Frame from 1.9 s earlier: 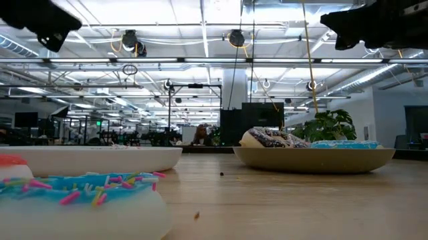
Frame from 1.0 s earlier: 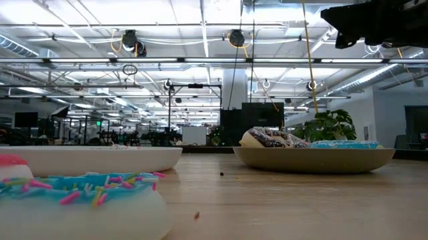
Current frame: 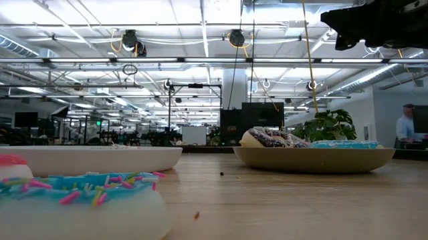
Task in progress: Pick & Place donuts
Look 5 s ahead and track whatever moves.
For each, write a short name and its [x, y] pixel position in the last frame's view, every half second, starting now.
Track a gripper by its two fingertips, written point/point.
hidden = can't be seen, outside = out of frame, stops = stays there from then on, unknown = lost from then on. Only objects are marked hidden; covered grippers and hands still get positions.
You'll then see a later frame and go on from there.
red frosted donut: [5, 175] [5, 174] [13, 174] [19, 176] [22, 177] [27, 181] [18, 178] [13, 120] hidden hidden hidden
robot's left gripper: outside outside outside outside [20, 163]/outside [8, 212]/outside outside outside outside outside outside

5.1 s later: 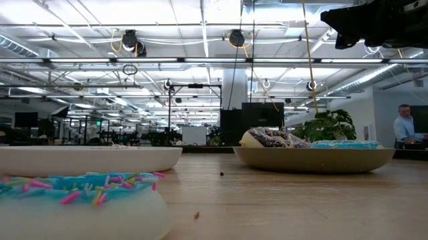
red frosted donut: hidden hidden [65, 12] [86, 89] [77, 137] [78, 149] [77, 151] stops
robot's left gripper: outside outside [65, 14]/[64, 13] [83, 94]/[82, 94] [77, 140]/[75, 141] [74, 155]/[68, 157] [75, 142]/[53, 150] [64, 47]/[47, 37] outside [80, 25]/[80, 25] [85, 30]/[85, 30]

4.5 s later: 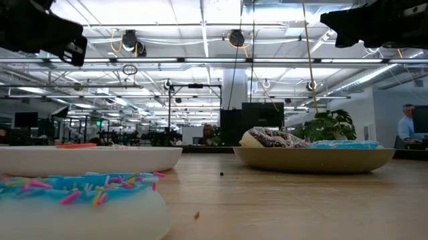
blue donut with colorful sprinkles: [75, 210] [75, 210] [75, 210] [75, 210] [75, 210] [75, 210] [75, 210] [75, 210] [75, 210] [75, 210] [102, 213]
robot's left gripper: [80, 25]/[80, 25] [85, 30]/[85, 30] [89, 31]/[86, 28] [97, 45]/[95, 43] [109, 29]/[109, 28] [148, 30]/[148, 29] [175, 35]/[173, 33] outside [170, 72]/[152, 65] [153, 143]/[97, 144] [152, 186]/[100, 205]

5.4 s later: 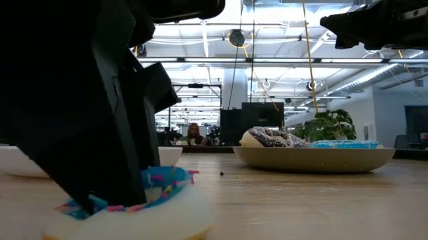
blue donut with colorful sprinkles: [130, 212] [103, 170] [87, 39] hidden [102, 30] [139, 72] [155, 118] [144, 151] [141, 155] stops
robot's left gripper: [129, 232]/outside [104, 169]/[102, 170] [86, 6]/[83, 4] outside [103, 32]/[102, 31] [143, 36]/[143, 35] [163, 127]/[163, 126] [153, 160]/[153, 160] [157, 146]/[156, 141] [139, 52]/[134, 40] [97, 20]/[97, 20]

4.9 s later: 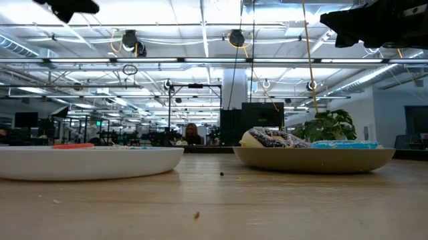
robot's left gripper: [101, 9]/[100, 8] [95, 33]/[95, 33] [85, 38]/[85, 38] [89, 53]/[89, 53] [92, 64]/[92, 63] [89, 58]/[89, 58] [78, 52]/[78, 51] [83, 55]/[82, 55] [86, 57]/[84, 56] [88, 52]/[84, 50] [88, 51]/[84, 49]
robot's right gripper: [322, 18]/[322, 18] [320, 18]/[320, 18] [332, 26]/[332, 26] [328, 54]/[328, 54] [319, 58]/[319, 58] [328, 46]/[328, 46] [343, 44]/[343, 44] [342, 39]/[342, 39] stops

